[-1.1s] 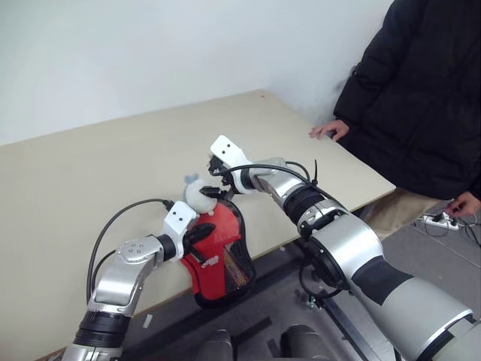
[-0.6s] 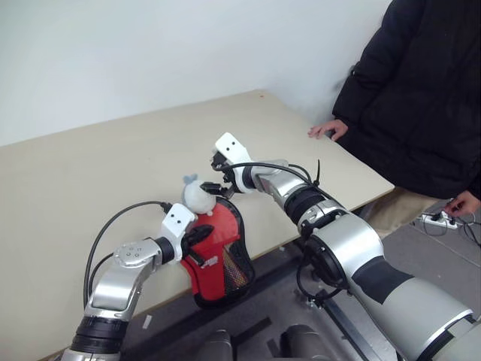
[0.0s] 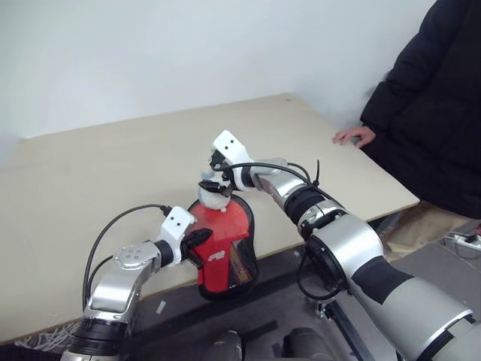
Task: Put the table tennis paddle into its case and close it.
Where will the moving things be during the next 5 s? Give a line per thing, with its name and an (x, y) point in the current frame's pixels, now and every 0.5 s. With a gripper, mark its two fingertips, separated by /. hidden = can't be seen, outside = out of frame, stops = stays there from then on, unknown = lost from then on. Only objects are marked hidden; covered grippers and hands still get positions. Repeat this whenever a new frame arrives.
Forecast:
white and blue plush toy: (214, 192) (216, 192) (215, 193) (215, 194) (214, 194) (215, 193) (225, 178) (228, 176) (231, 176) (231, 175) (239, 172)
left gripper: (213, 231)/(210, 234) (214, 229)/(212, 232) (216, 226)/(214, 229) (219, 225)/(217, 228) (221, 224)/(219, 227) (222, 224)/(219, 227) (224, 223)/(222, 226) (225, 223)/(223, 226) (227, 223)/(224, 226) (228, 223)/(226, 226) (230, 222)/(228, 225)
right gripper: (198, 183)/(213, 165) (202, 182)/(214, 167) (205, 187)/(215, 171) (207, 194)/(215, 176) (211, 196)/(216, 181) (216, 193)/(218, 183) (222, 178)/(225, 174) (225, 176)/(227, 172) (226, 177)/(229, 173) (228, 177)/(230, 173) (235, 173)/(237, 169)

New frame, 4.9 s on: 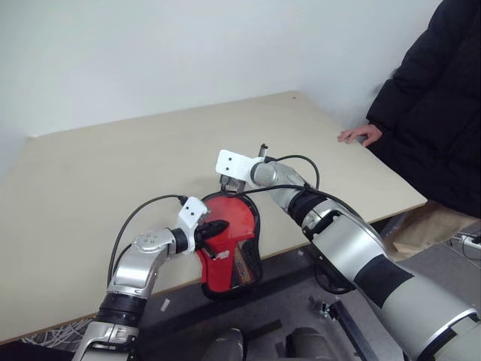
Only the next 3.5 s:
red and black paddle case: (229, 244) (234, 241) stops
white and blue plush toy: (234, 173) (257, 169) (274, 178) (281, 204) (288, 222) (288, 254) (289, 287) (284, 299)
left gripper: (229, 223)/(227, 226) (234, 221)/(232, 224) (235, 221)/(233, 224) (236, 220)/(234, 223) (237, 220)/(235, 223) (238, 221)/(236, 224) (239, 221)/(237, 224) (234, 221)/(231, 224)
right gripper: (230, 174)/(232, 171) (255, 170)/(257, 166) (275, 177)/(276, 173) (287, 202)/(288, 197) (296, 221)/(296, 213) (299, 255)/(297, 245) (301, 290)/(298, 277) (297, 296)/(294, 283)

